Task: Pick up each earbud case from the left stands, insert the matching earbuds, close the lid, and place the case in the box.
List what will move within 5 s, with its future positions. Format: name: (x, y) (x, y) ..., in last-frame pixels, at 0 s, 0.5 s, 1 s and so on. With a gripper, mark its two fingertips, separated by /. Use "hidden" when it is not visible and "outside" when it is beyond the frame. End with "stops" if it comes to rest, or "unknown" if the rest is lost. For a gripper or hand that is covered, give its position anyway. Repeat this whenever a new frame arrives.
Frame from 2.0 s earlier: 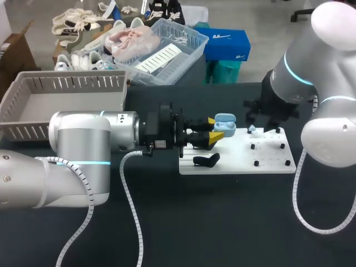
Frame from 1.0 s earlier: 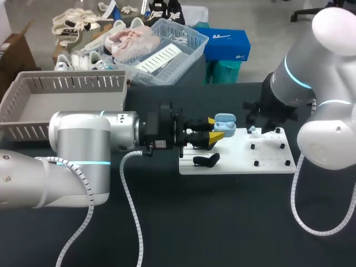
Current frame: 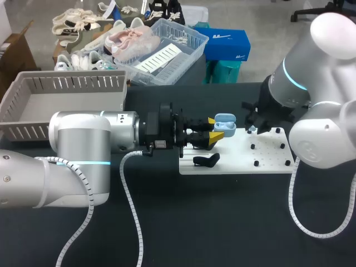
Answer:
light blue earbud: (253, 130) (253, 130) (253, 130) (253, 125) (265, 119) (261, 112) hidden hidden (228, 117) (226, 118) (225, 119)
robot's right gripper: (249, 129)/(258, 132) (249, 129)/(257, 131) (251, 130)/(256, 131) (251, 124)/(256, 126) (263, 119)/(268, 120) (259, 110)/(265, 111) (240, 106)/(246, 105) (228, 107)/(234, 105) (228, 115)/(233, 113) (223, 117)/(229, 115) (222, 117)/(227, 116)

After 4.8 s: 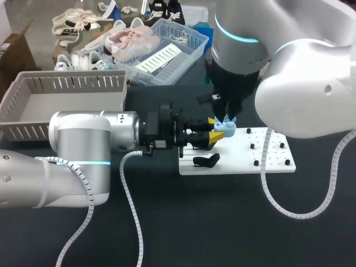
light blue earbud: (226, 119) (222, 118) (222, 119) (221, 119) (221, 120) (223, 122) (223, 123) (222, 123) stops
robot's right gripper: (224, 120)/(229, 118) (219, 119)/(225, 117) (220, 121)/(225, 120) (219, 120)/(224, 119) (218, 119)/(223, 118) (220, 123)/(226, 122) (218, 124)/(229, 122) (214, 122)/(231, 118) (224, 124)/(250, 119) (230, 126)/(262, 122) (228, 127)/(259, 123)

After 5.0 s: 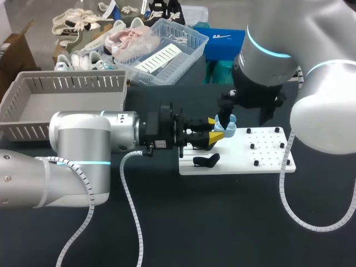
light blue earbud case: (225, 126) (225, 126) (225, 126) (225, 127) (225, 128) (221, 127) (213, 123) (205, 119) (178, 116) (134, 116) (102, 111)
robot's left gripper: (222, 126)/(223, 134) (222, 126)/(223, 134) (222, 126)/(223, 134) (222, 126)/(223, 134) (222, 126)/(223, 134) (222, 126)/(223, 134) (222, 126)/(223, 134) (210, 119)/(211, 127) (175, 116)/(178, 123) (130, 116)/(134, 122) (92, 114)/(96, 119)
robot's right gripper: (228, 127)/(259, 123) (229, 111)/(263, 111) (234, 106)/(269, 109) (230, 114)/(266, 115) (231, 117)/(268, 117) (237, 109)/(274, 108) (243, 121)/(275, 111) (246, 121)/(277, 111) stops

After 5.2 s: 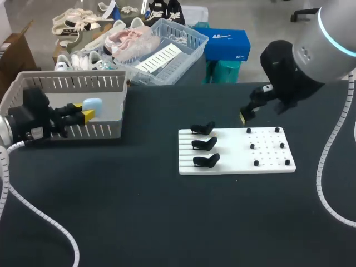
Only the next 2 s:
light blue earbud case: (92, 107) (90, 91) hidden hidden hidden
robot's left gripper: (88, 109)/(93, 113) (84, 92)/(90, 96) (87, 87)/(104, 99) (112, 88)/(129, 107) (144, 93)/(158, 115)

